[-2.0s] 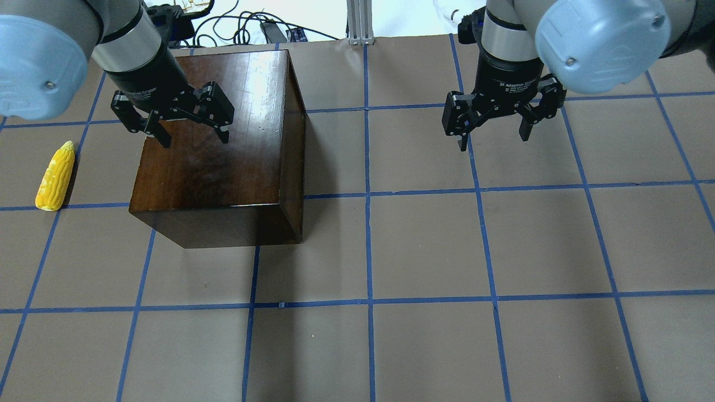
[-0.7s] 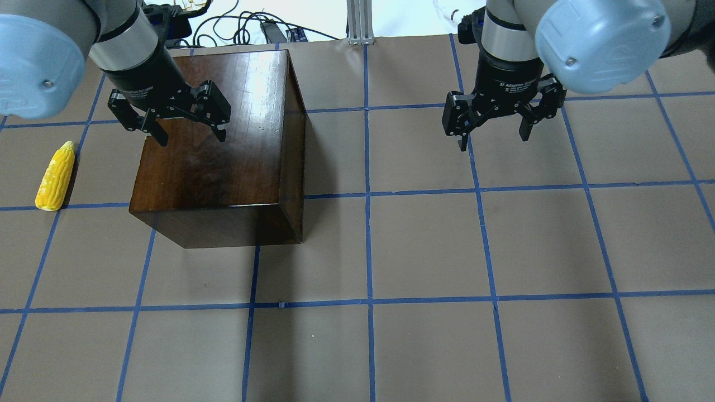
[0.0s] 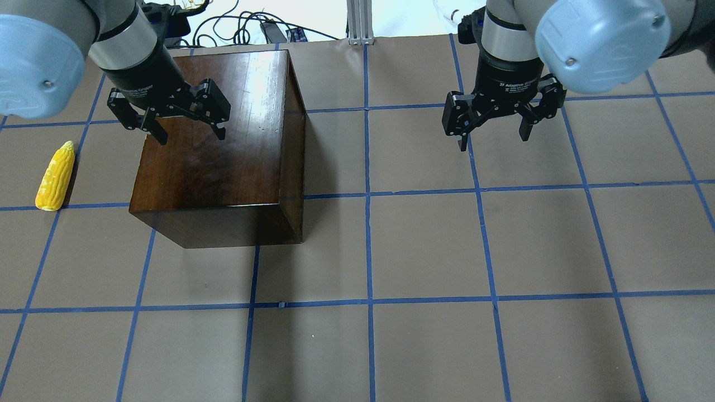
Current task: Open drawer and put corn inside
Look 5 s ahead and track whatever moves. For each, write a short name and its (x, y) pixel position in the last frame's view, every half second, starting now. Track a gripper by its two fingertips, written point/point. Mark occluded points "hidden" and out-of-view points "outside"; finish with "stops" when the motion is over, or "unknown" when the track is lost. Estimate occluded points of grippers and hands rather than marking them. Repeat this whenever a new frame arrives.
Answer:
robot's left gripper: (168, 140)/(221, 135) (167, 140)/(220, 134) (129, 128)/(182, 121) (59, 117)/(109, 114) (33, 132)/(75, 130) (62, 144)/(96, 138) (96, 152)/(125, 143) (119, 154)/(145, 143) (130, 155)/(154, 144) (134, 157)/(158, 147) (138, 162)/(162, 152)

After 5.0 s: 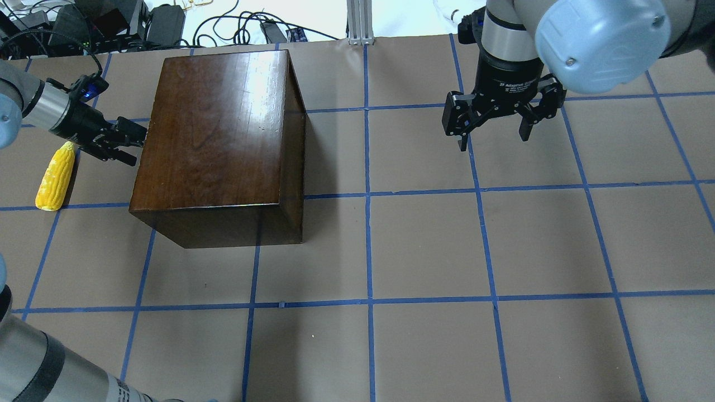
wooden drawer with pale interior: hidden hidden (179, 145) (173, 146) (164, 147) (157, 148) (149, 148) (143, 149) (139, 149) (135, 150) (131, 151)
robot's left gripper: (138, 162)/(162, 152) (136, 160)/(160, 150) (132, 158)/(157, 148) (124, 160)/(149, 150) (116, 160)/(141, 150) (108, 159)/(134, 150) (99, 161)/(124, 151) (93, 163)/(119, 153) (89, 164)/(115, 153) (86, 165)/(112, 155) (79, 167)/(106, 156)

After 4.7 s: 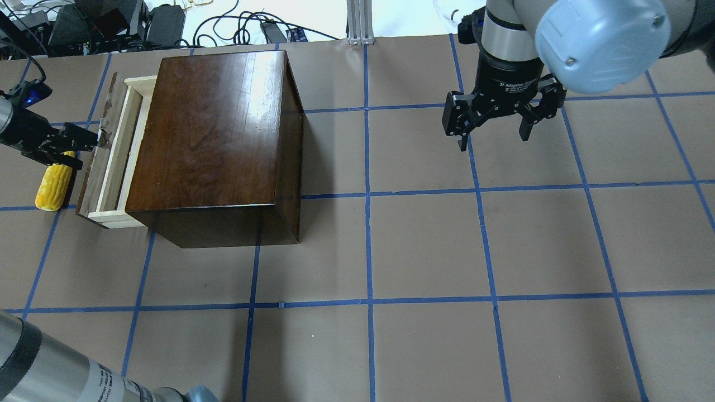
robot's left gripper: (83, 166)/(109, 155) (78, 166)/(104, 155) (77, 164)/(103, 154) (73, 165)/(100, 155) (68, 164)/(96, 153) (35, 151)/(66, 140) (3, 151)/(39, 145) (17, 166)/(52, 165) (34, 177)/(68, 178) (46, 183)/(71, 183) (43, 175)/(58, 175)

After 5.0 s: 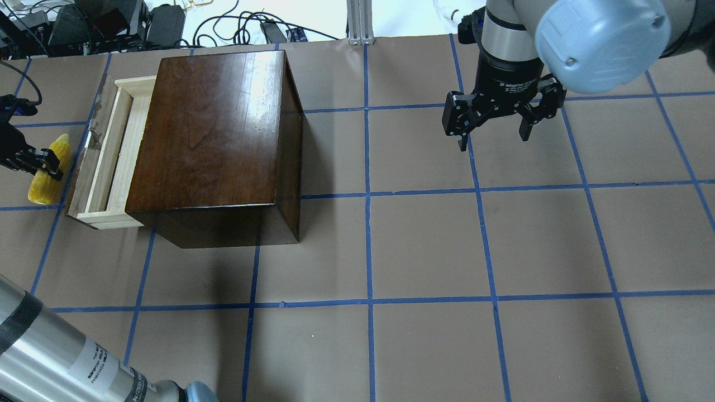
yellow corn cob: (49, 170) (25, 130) (37, 105) (88, 99) (106, 117) (122, 133) (123, 142) stops
robot's left gripper: (41, 173)/(56, 174) (17, 140)/(33, 141) (36, 113)/(48, 113) (89, 107)/(101, 105) (115, 129)/(126, 127) (123, 143)/(134, 141) (121, 144)/(139, 142) (97, 133)/(135, 127) (71, 104)/(116, 96) (111, 87)/(163, 83) (151, 107)/(205, 104)

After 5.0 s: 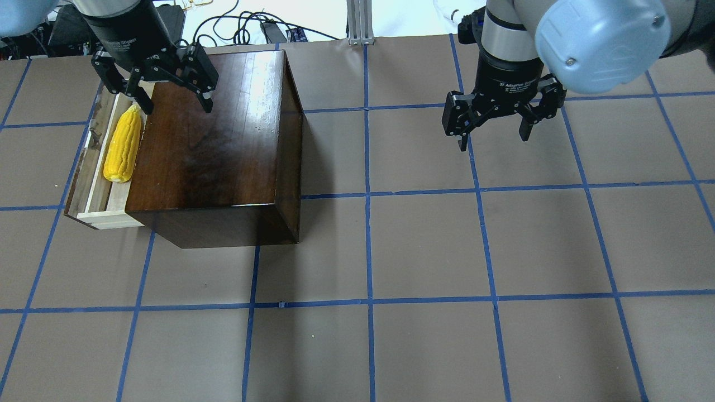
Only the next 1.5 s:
robot's left gripper: (152, 109)/(207, 106) (177, 135)/(231, 134) (169, 145)/(223, 144) (167, 145)/(221, 145)

